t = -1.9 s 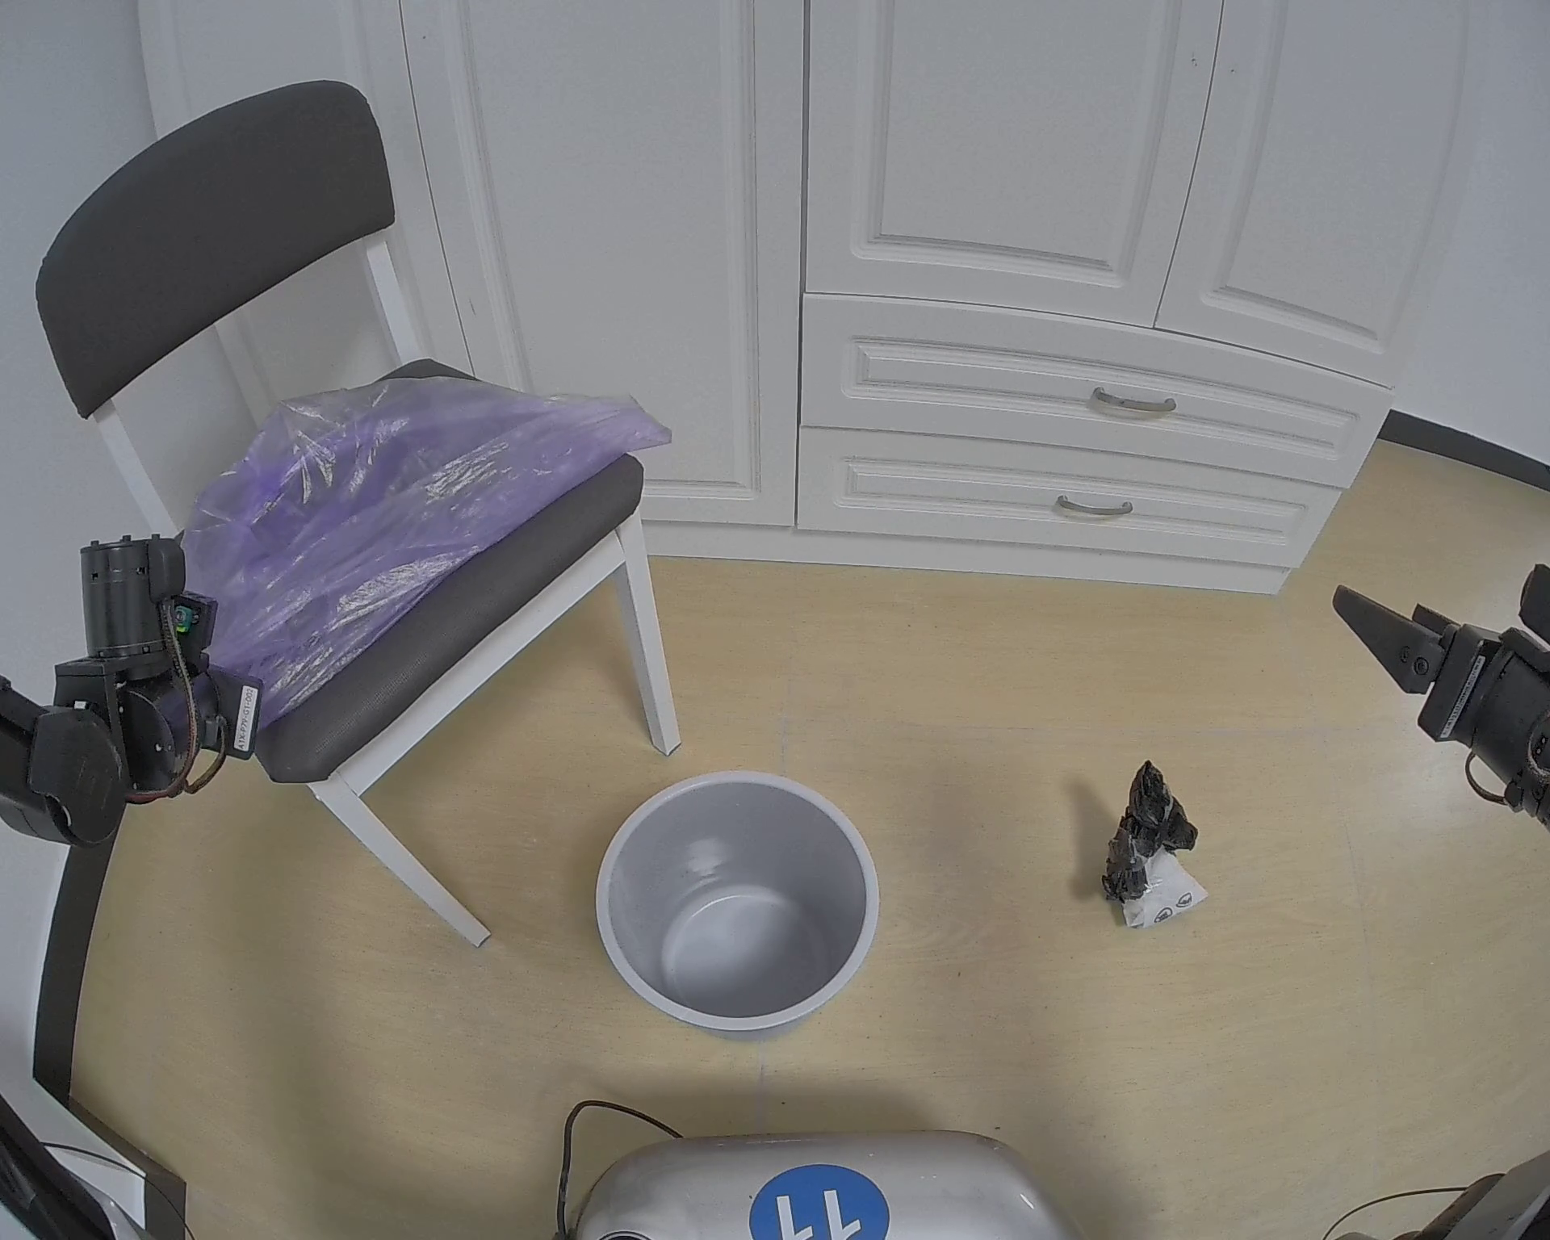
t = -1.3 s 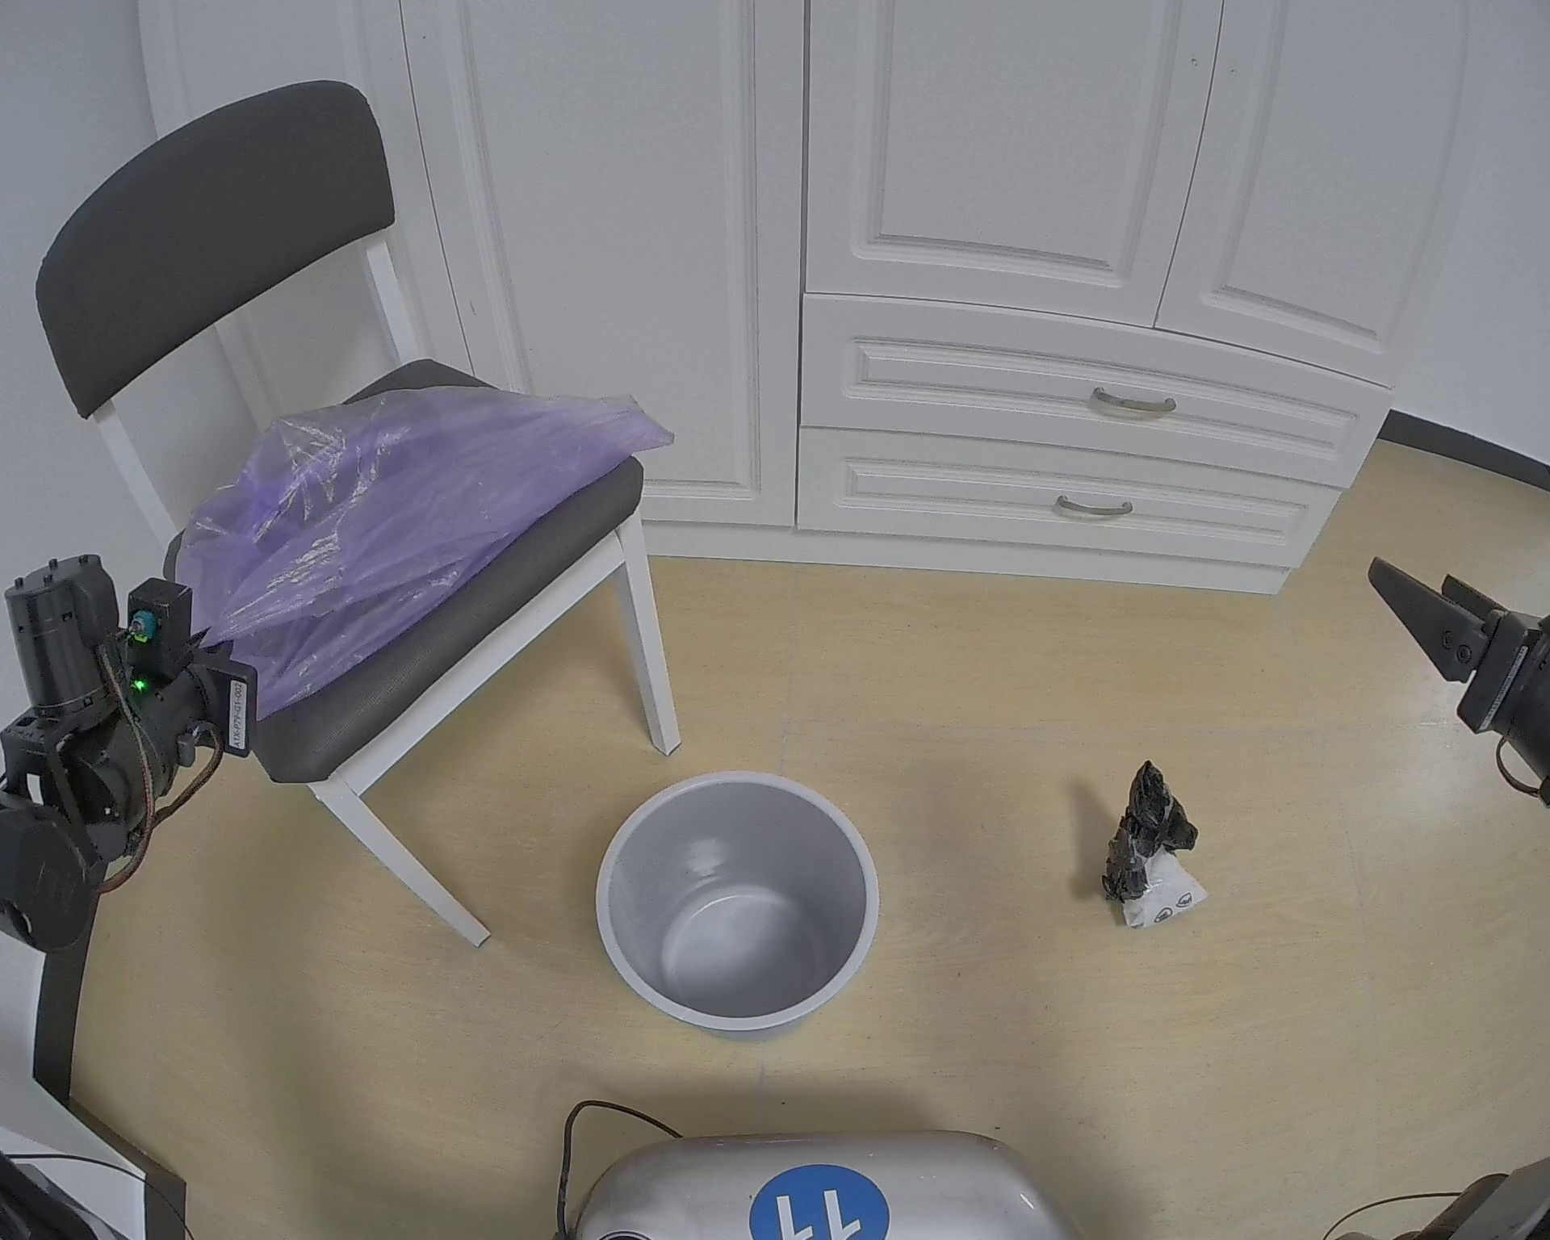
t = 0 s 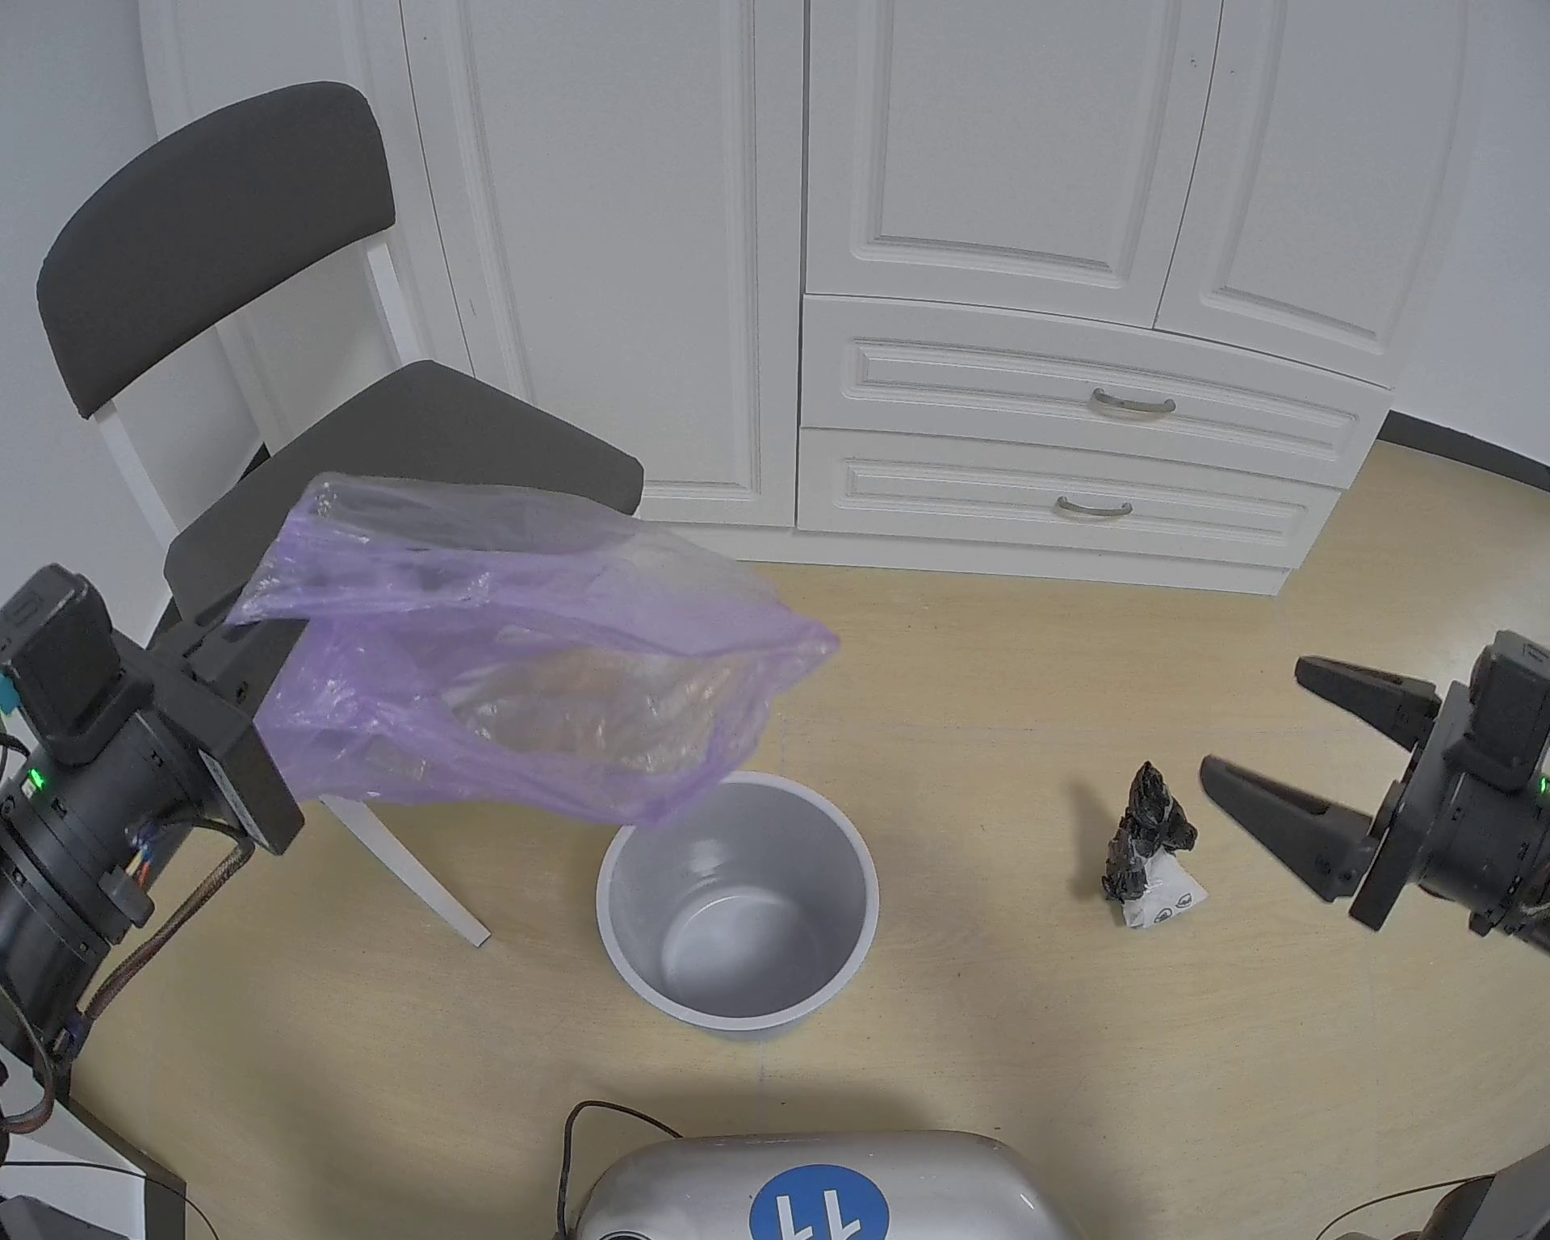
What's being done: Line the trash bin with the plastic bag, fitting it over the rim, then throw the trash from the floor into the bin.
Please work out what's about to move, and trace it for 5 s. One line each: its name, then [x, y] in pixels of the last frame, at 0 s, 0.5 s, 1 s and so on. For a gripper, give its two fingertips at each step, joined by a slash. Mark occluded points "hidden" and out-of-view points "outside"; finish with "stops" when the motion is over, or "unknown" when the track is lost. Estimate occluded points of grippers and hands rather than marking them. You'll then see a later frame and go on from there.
purple plastic bag: [528, 654] [474, 740] [453, 775] [450, 763] [462, 724] [485, 671] [509, 618] [496, 590] [472, 547] [453, 518] [450, 516]
robot's left gripper: [308, 566]/[317, 569] [265, 473]/[274, 475] [264, 464]/[273, 465] [275, 449]/[284, 450] [276, 355]/[285, 353] [296, 322]/[306, 319] [300, 311]/[310, 308] [296, 298]/[306, 295] [247, 252]/[256, 248] [208, 224]/[217, 218] [201, 219]/[209, 213]
robot's right gripper: [1212, 767]/[1300, 671] [1031, 894]/[1144, 779] [857, 930]/[992, 877] [789, 1024]/[938, 1008] [651, 1053]/[810, 1044] [656, 1031]/[810, 1024] [664, 894]/[807, 922] [702, 811]/[833, 857] [758, 741]/[872, 799] [777, 744]/[869, 795] [786, 775]/[878, 821]

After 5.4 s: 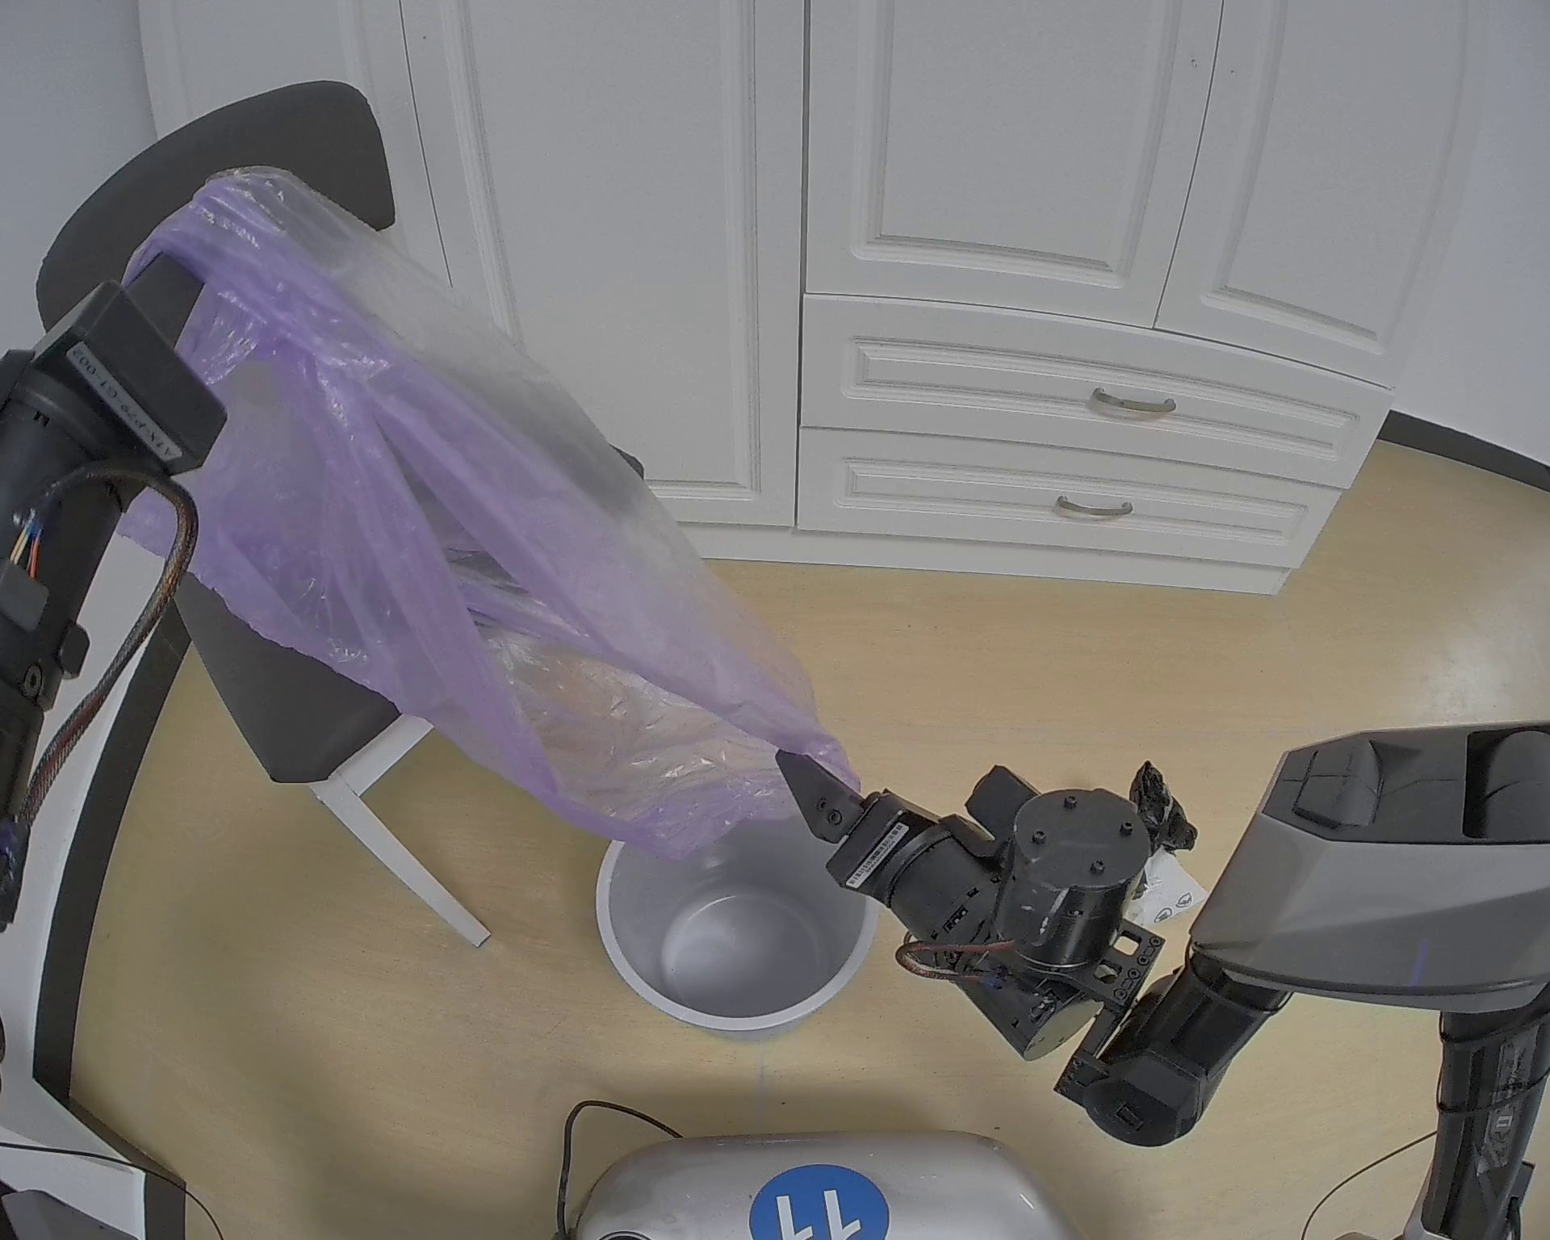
purple plastic bag: [453, 523] [459, 530] [465, 538] [471, 542] [484, 556] [597, 632] [753, 727] [815, 775] [772, 800] [771, 829] [768, 850]
robot's left gripper: [215, 221]/[224, 216] [218, 223]/[226, 217] [229, 228]/[238, 223] [236, 229]/[245, 223] [249, 240]/[258, 235] [370, 438]/[381, 438] [479, 620]/[488, 622] [457, 693]/[465, 696] [422, 719]/[429, 722] [417, 732]/[424, 735] [441, 749]/[447, 753]
robot's right gripper: [790, 751]/[885, 796] [802, 733]/[900, 775] [797, 783]/[907, 805] [794, 786]/[904, 807] [853, 785]/[858, 786] [921, 686]/[928, 687] [1012, 636]/[1019, 635] [1127, 703]/[1134, 701] [1177, 773]/[1183, 770] [1187, 829]/[1193, 825] [1195, 838]/[1201, 833]

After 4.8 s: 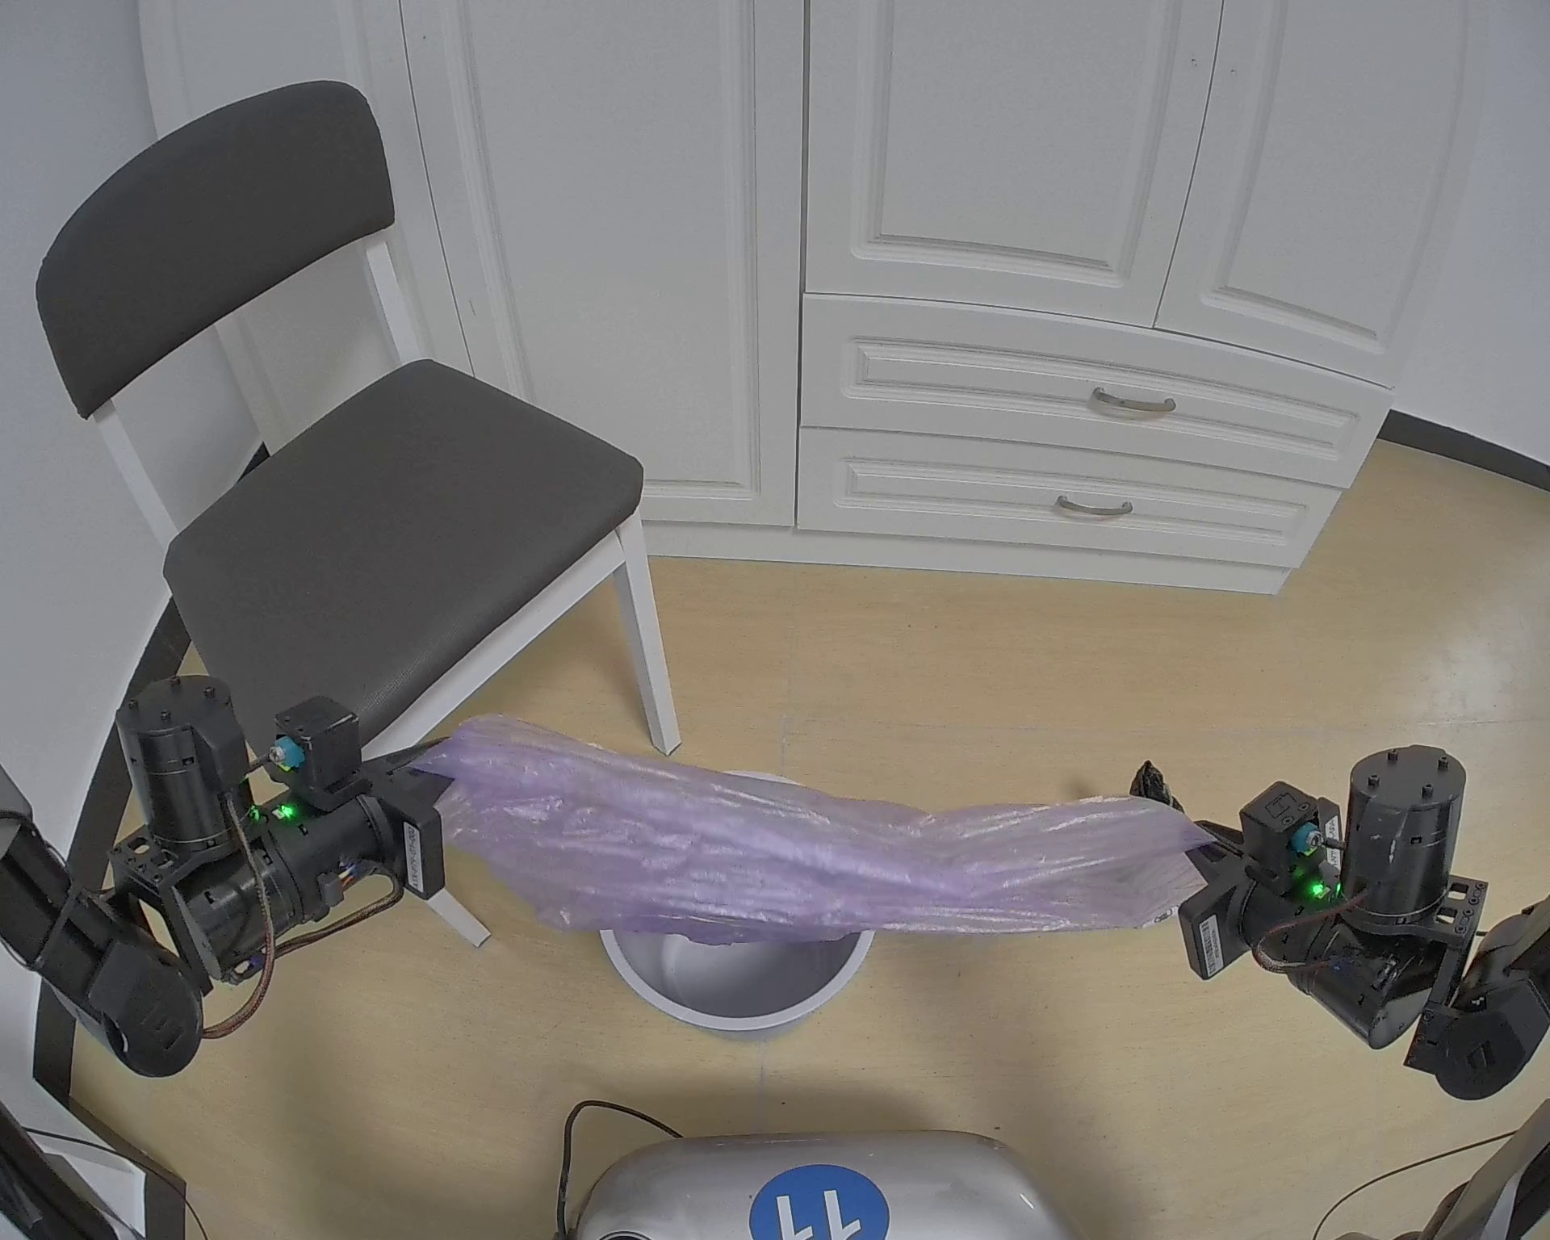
purple plastic bag: [780, 848] [756, 852] [760, 848] [836, 857] [834, 881] [804, 935] [774, 927] [764, 929] [730, 912] [697, 895] [698, 885]
robot's left gripper: [453, 748]/[459, 751] [419, 748]/[425, 752] [435, 745]/[442, 749] [526, 689]/[534, 693] [678, 736]/[687, 741] [705, 790]/[714, 795] [691, 784]/[699, 787] [675, 799]/[683, 802] [591, 747]/[598, 748] [569, 716]/[576, 718] [596, 724]/[603, 726]
robot's right gripper: [1189, 836]/[1196, 831] [1204, 839]/[1209, 835] [1201, 822]/[1207, 818] [1150, 783]/[1157, 779] [1003, 840]/[1010, 836] [901, 869]/[909, 865] [851, 856]/[858, 854] [848, 862]/[855, 861] [795, 818]/[802, 818] [765, 805]/[771, 806] [780, 815]/[785, 816]

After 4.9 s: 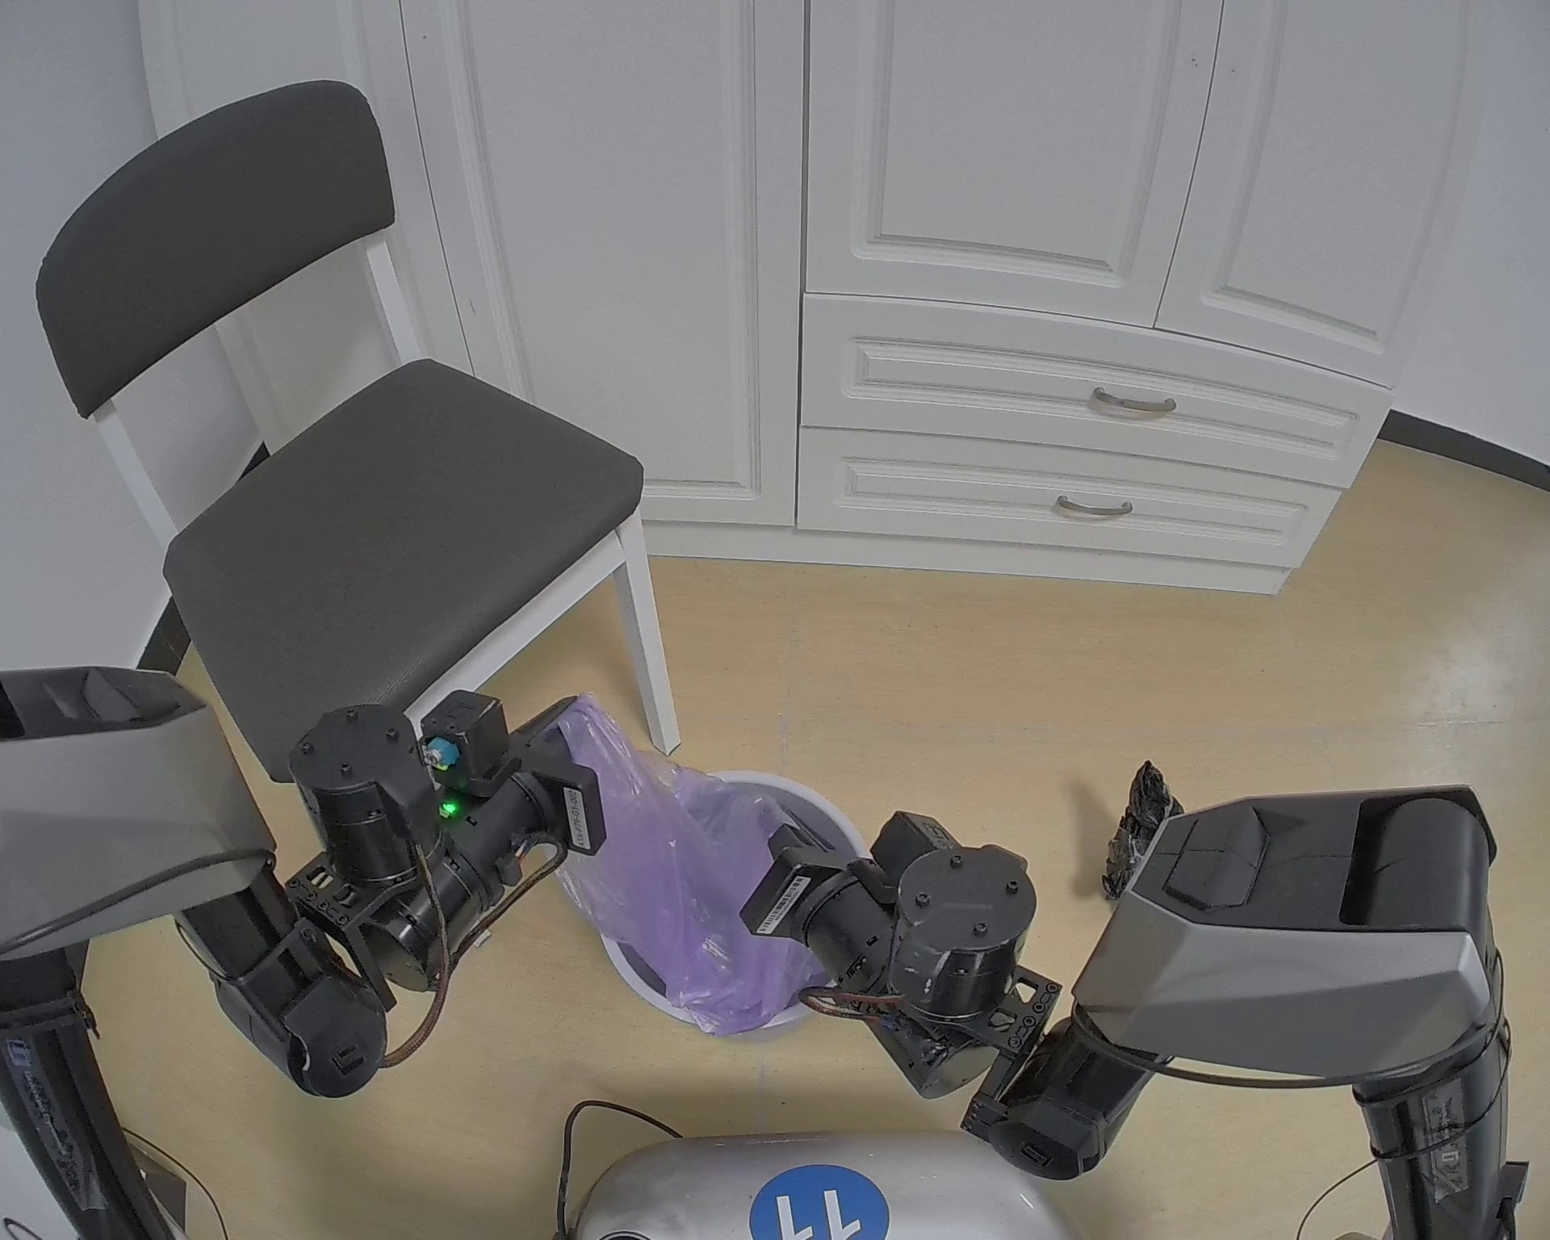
purple plastic bag: [690, 884] [730, 889] [768, 877] [787, 882] [739, 886] [717, 904] [702, 915] [703, 915] [707, 915] [690, 884] [659, 896]
robot's left gripper: [574, 708]/[581, 709] [712, 810]/[719, 811] [773, 787]/[779, 786] [751, 786]/[757, 785] [618, 801]/[623, 799] [574, 839]/[579, 838] [546, 871]/[551, 870] [532, 863]/[538, 861] [527, 808]/[532, 806] [483, 761]/[488, 758] [500, 774]/[505, 772]
robot's right gripper: [769, 811]/[775, 813] [827, 828]/[833, 828] [859, 782]/[864, 783] [900, 716]/[905, 717] [850, 780]/[855, 781] [762, 775]/[766, 776] [664, 868]/[669, 868] [632, 941]/[636, 941] [741, 823]/[744, 823] [767, 789]/[771, 791] [641, 884]/[644, 884]

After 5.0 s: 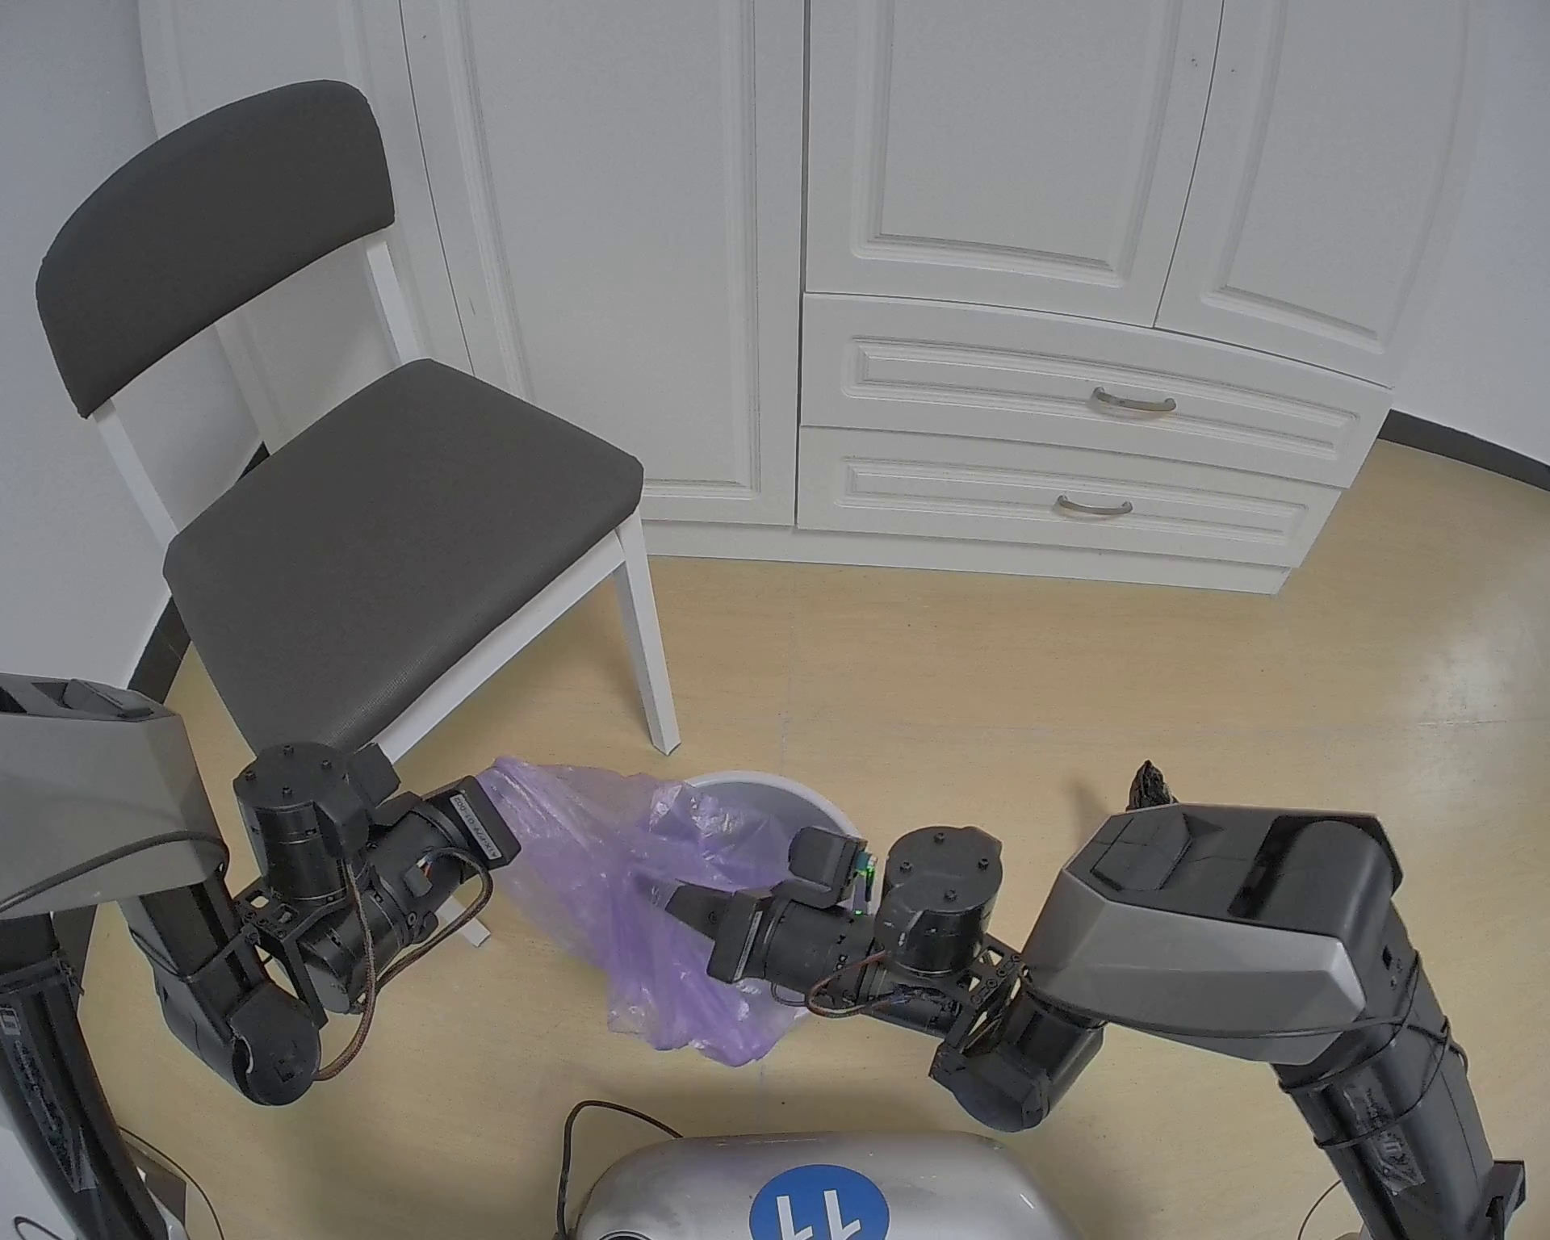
purple plastic bag: [659, 896] [673, 893] [704, 858] [710, 868] [681, 880] [691, 885] [718, 898] [747, 897] [776, 885] [805, 874] [785, 873]
robot's left gripper: [500, 774]/[505, 772] [519, 772]/[524, 770] [555, 696]/[560, 693] [575, 730]/[581, 727] [556, 725]/[562, 722] [572, 731]/[578, 728] [632, 786]/[638, 783] [738, 820]/[743, 817] [705, 812]/[710, 809] [669, 797]/[674, 795] [667, 806]/[671, 804]
robot's right gripper: [641, 884]/[644, 884] [673, 879]/[675, 878] [792, 715]/[795, 714] [810, 757]/[814, 757] [711, 786]/[716, 786] [744, 805]/[749, 805] [811, 803]/[815, 803] [949, 852]/[953, 852] [1028, 838]/[1032, 838] [1071, 776]/[1075, 776] [1064, 774]/[1068, 774]

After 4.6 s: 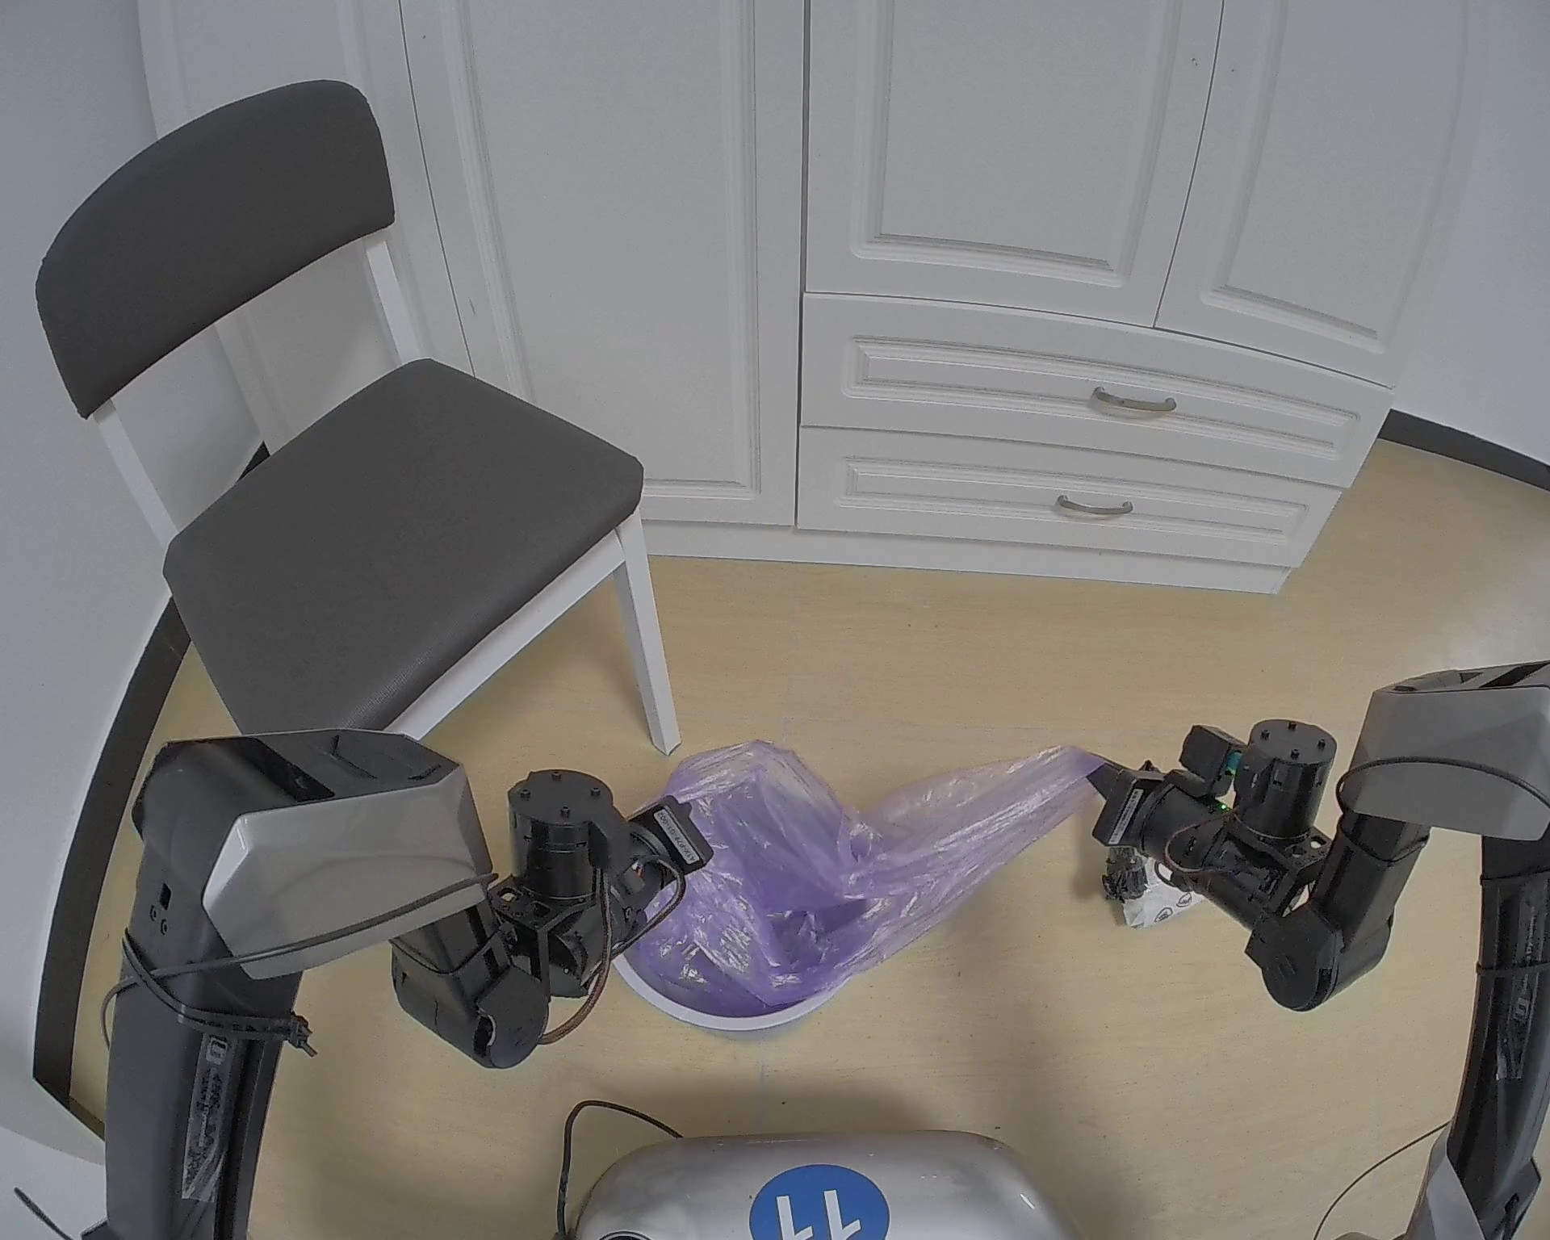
purple plastic bag: [811, 872] [778, 873] [745, 874] [743, 887] [753, 914] [761, 948] [756, 966] [757, 970] [763, 952] [763, 966] [759, 971]
robot's left gripper: [678, 804]/[683, 801] [645, 805]/[650, 803] [526, 798]/[530, 796] [494, 845]/[499, 844] [495, 913]/[500, 912] [489, 986]/[494, 987] [487, 1033]/[491, 1035] [489, 1022]/[494, 1024] [507, 987]/[512, 989] [492, 1036]/[497, 1039] [492, 1060]/[497, 1063]
robot's right gripper: [1083, 762]/[1087, 762] [1045, 786]/[1049, 787] [960, 776]/[964, 777] [1008, 824]/[1012, 823] [1041, 872]/[1046, 871] [1052, 926]/[1056, 924] [1061, 963]/[1065, 960] [1050, 951]/[1054, 948] [1025, 929]/[1030, 926] [1071, 966]/[1075, 963] [1080, 991]/[1084, 987]

